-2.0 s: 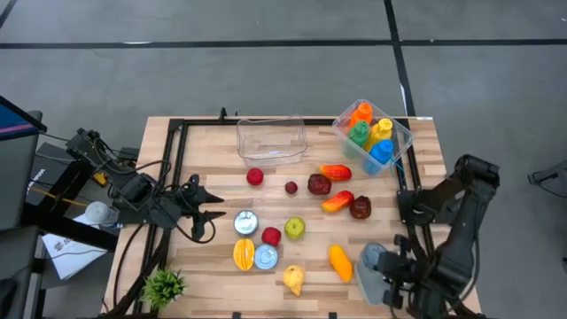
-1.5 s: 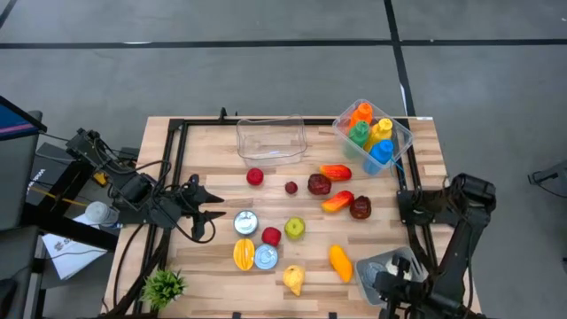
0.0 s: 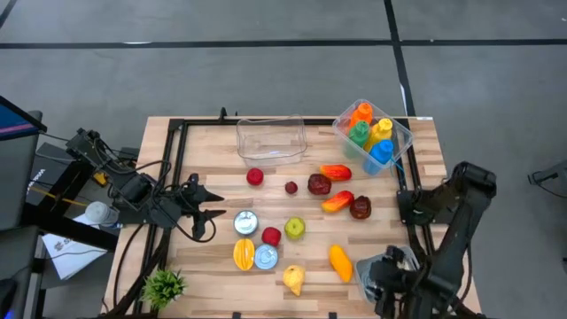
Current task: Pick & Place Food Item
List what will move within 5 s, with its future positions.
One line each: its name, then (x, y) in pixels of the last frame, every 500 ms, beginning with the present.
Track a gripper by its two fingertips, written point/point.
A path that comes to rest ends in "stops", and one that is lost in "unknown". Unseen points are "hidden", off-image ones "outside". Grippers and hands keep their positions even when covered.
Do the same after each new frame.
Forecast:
light blue tin can: (266, 257) (266, 257) (266, 257) (269, 254) (279, 245) (280, 245) (278, 244) (281, 247) (315, 252) (368, 257) (394, 269)
bright red apple: (271, 236) (271, 236) (271, 236) (272, 233) (274, 223) stops
yellow pear: (294, 279) (295, 278) (296, 278) (297, 277) hidden hidden (325, 257) hidden (326, 255) stops
robot's right gripper: (365, 286)/(368, 271) (296, 270)/(294, 254) (271, 279)/(267, 265) (275, 273)/(271, 262) (286, 257)/(283, 248) (280, 264)/(277, 255) (281, 257)/(281, 256) (282, 260)/(282, 260) (313, 269)/(313, 269) (375, 270)/(375, 270) (397, 280)/(397, 280)

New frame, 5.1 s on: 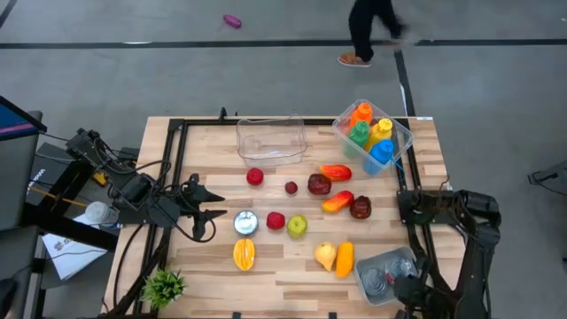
shiny silver tin can: (245, 223) (245, 223) (245, 223) (245, 223) (245, 223) (245, 223) (245, 223) (246, 221) (248, 218) (251, 217) (305, 234)
yellow starfruit: (244, 254) (244, 254) (244, 254) (244, 254) (244, 254) (244, 254) (244, 254) (239, 260) (235, 264) stops
robot's right gripper: (396, 281)/(396, 281) (397, 283)/(397, 283) (396, 281)/(396, 281) (398, 282)/(401, 278) (351, 279)/(355, 265) (269, 257)/(265, 241) (249, 243)/(244, 230) (255, 234)/(251, 227) (256, 225)/(256, 225) (255, 227)/(255, 227) (310, 249)/(310, 249)

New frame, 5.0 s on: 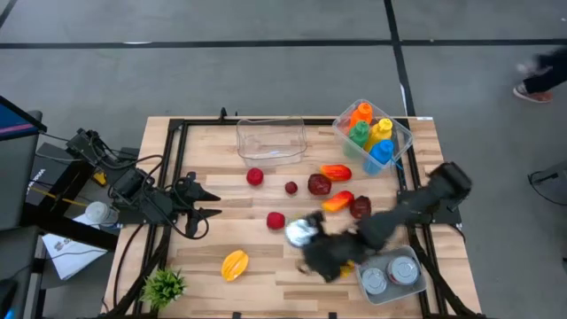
shiny silver tin can: (300, 232) (366, 258) (374, 268) (377, 278) stops
robot's right gripper: (305, 247)/(305, 247) (368, 274)/(368, 274) (376, 285)/(376, 285) (376, 292)/(376, 292) (375, 292)/(375, 292) (375, 293)/(376, 290) (376, 292)/(380, 276) (363, 281)/(368, 262) (368, 195)/(370, 191) (344, 219)/(344, 218) (342, 212)/(343, 198)

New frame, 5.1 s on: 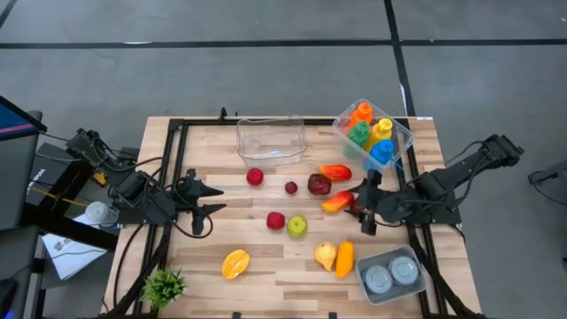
dark red apple: (360, 207) (360, 208) (360, 209) (353, 213) (345, 218) (337, 223) (321, 225) (310, 223) (295, 206) (280, 172) (267, 136)
robot's left gripper: (224, 193)/(226, 204) (224, 194)/(226, 204) (224, 194)/(226, 205) (224, 194)/(226, 205) (223, 194)/(225, 205) (213, 177)/(215, 188) (207, 197)/(205, 204) (211, 215)/(208, 221) (220, 198)/(220, 202) (222, 189)/(222, 192) (223, 189)/(223, 192)
robot's right gripper: (344, 210)/(347, 192) (355, 215)/(361, 193) (358, 217)/(364, 197) (358, 215)/(361, 202) (356, 224)/(359, 212) (338, 229)/(338, 215) (322, 236)/(320, 220) (312, 232)/(310, 215) (302, 216)/(299, 199) (276, 165)/(281, 151) (265, 140)/(272, 129)

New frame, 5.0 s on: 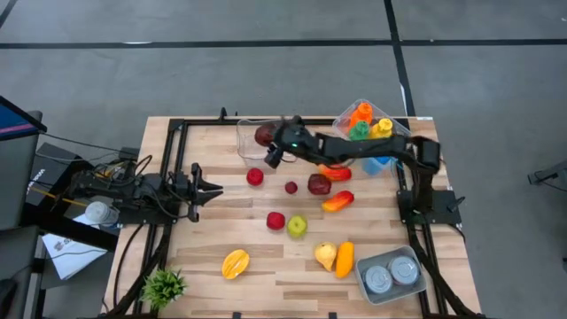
dark red apple: (267, 136) (275, 139) (263, 152) stops
robot's left gripper: (223, 189)/(223, 192) (225, 190)/(224, 193) (225, 190)/(225, 193) (219, 178)/(220, 181) (218, 170)/(219, 173) (222, 194)/(222, 197) stops
robot's right gripper: (265, 140)/(272, 129) (272, 139)/(280, 129) (273, 141)/(283, 127) (274, 158)/(282, 141) (275, 188)/(280, 168) (282, 210)/(285, 190) (290, 225)/(291, 205) (286, 239)/(283, 219) (291, 237)/(289, 217) (293, 235)/(292, 217) (294, 234)/(294, 219)

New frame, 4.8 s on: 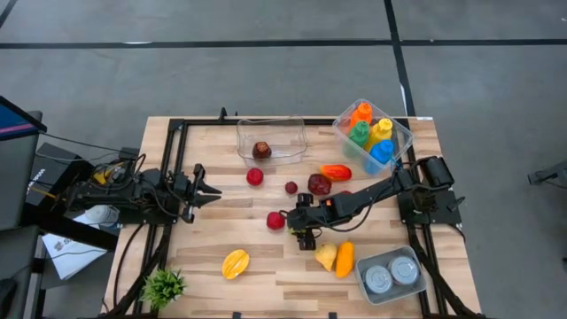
green apple: (298, 227) (300, 229) (291, 227) (277, 236) (276, 202) (274, 169) (268, 137) (252, 127) (251, 136) stops
robot's right gripper: (294, 234)/(294, 219) (295, 234)/(294, 219) (287, 235)/(286, 218) (276, 247)/(273, 226) (293, 283)/(284, 261) (272, 219)/(277, 200) (259, 135)/(270, 123) (243, 125)/(252, 114) (243, 133)/(251, 122) (245, 136)/(253, 124) (243, 139)/(252, 125)

